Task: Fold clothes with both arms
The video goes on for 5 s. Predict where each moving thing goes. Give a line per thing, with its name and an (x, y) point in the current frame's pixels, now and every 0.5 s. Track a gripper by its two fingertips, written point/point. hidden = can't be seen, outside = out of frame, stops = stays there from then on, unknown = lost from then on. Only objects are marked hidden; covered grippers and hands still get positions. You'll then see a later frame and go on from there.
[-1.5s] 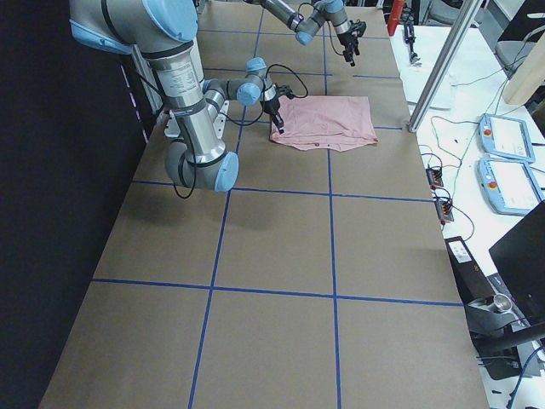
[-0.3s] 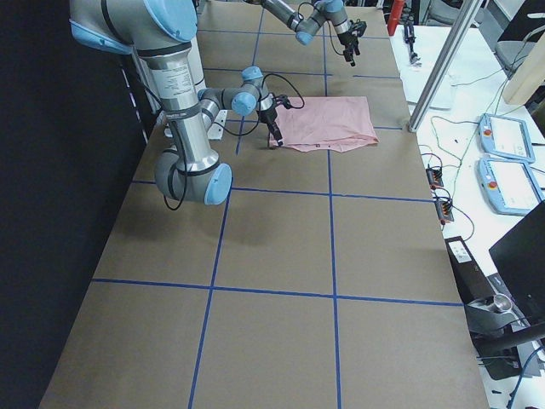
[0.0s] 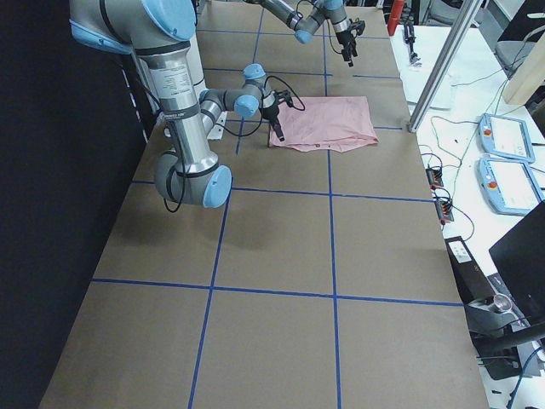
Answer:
robot's left gripper: (355, 59)/(351, 68) (323, 68)/(321, 73) (281, 82)/(283, 85) (268, 94)/(271, 96) (267, 97)/(270, 99) stops
robot's right gripper: (278, 130)/(283, 141) (283, 127)/(284, 143) (287, 129)/(287, 147) (288, 130)/(288, 147) (289, 130)/(289, 147) (290, 130)/(289, 147) (290, 130)/(289, 147) (289, 129)/(288, 146) (284, 124)/(278, 136) (281, 128)/(274, 136) (282, 131)/(276, 138)

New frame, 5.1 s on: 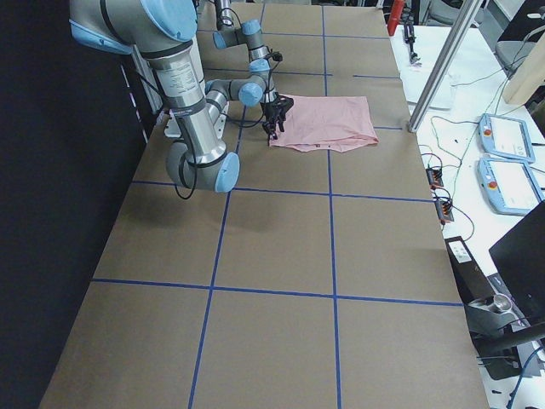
pink garment: (324, 123) (324, 123) (324, 123) (324, 123) (324, 122) (324, 122) (321, 122) (309, 123) (297, 124) (300, 126) (304, 127)
robot's left gripper: (270, 99)/(270, 99) (270, 99)/(270, 99) (270, 99)/(270, 99) (270, 99)/(270, 99) (270, 99)/(270, 99) (270, 99)/(270, 99) (269, 93)/(269, 93) (256, 68)/(256, 68) (264, 67)/(264, 67) (293, 80)/(293, 80) (311, 93)/(311, 93)
robot's right gripper: (282, 132)/(276, 139) (282, 134)/(276, 141) (283, 135)/(277, 141) (283, 136)/(277, 142) (281, 138)/(279, 140) (280, 136)/(280, 136) (279, 128)/(279, 129) (265, 108)/(265, 108) (269, 109)/(268, 110) (296, 121)/(295, 122) (314, 130)/(314, 130)

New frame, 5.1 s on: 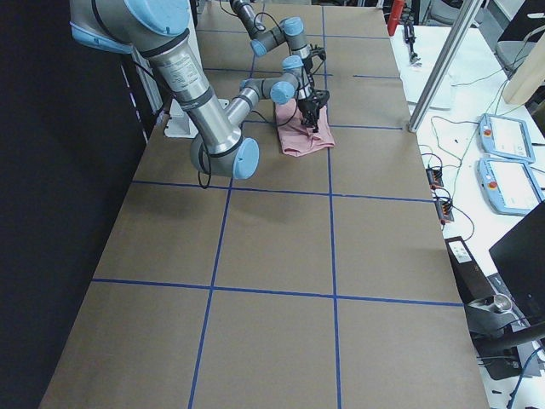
robot's left gripper: (313, 95)/(313, 95) (314, 89)/(315, 93) (315, 78)/(315, 86) (315, 78)/(315, 85) (315, 77)/(314, 85) (313, 80)/(313, 88) (313, 95)/(316, 102) (312, 108)/(315, 113) (315, 111)/(315, 112) (321, 106)/(321, 106) (323, 103)/(324, 104)
robot's right gripper: (316, 131)/(316, 132) (319, 127)/(316, 134) (310, 113)/(307, 126) (304, 123)/(303, 135) (337, 141)/(337, 151) (354, 140)/(356, 152) stops

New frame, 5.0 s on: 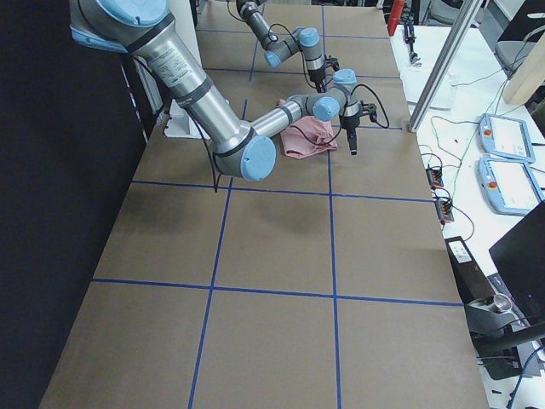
robot's left gripper: (323, 103)/(324, 104) (329, 75)/(328, 81) (328, 30)/(321, 39) outside/(314, 7) outside outside/(305, 1) stops
robot's right gripper: (352, 142)/(354, 155) (355, 150)/(359, 165) (360, 193)/(369, 213) (342, 243)/(350, 269) (310, 281)/(314, 311) (301, 268)/(300, 299) (296, 264)/(295, 294) stops

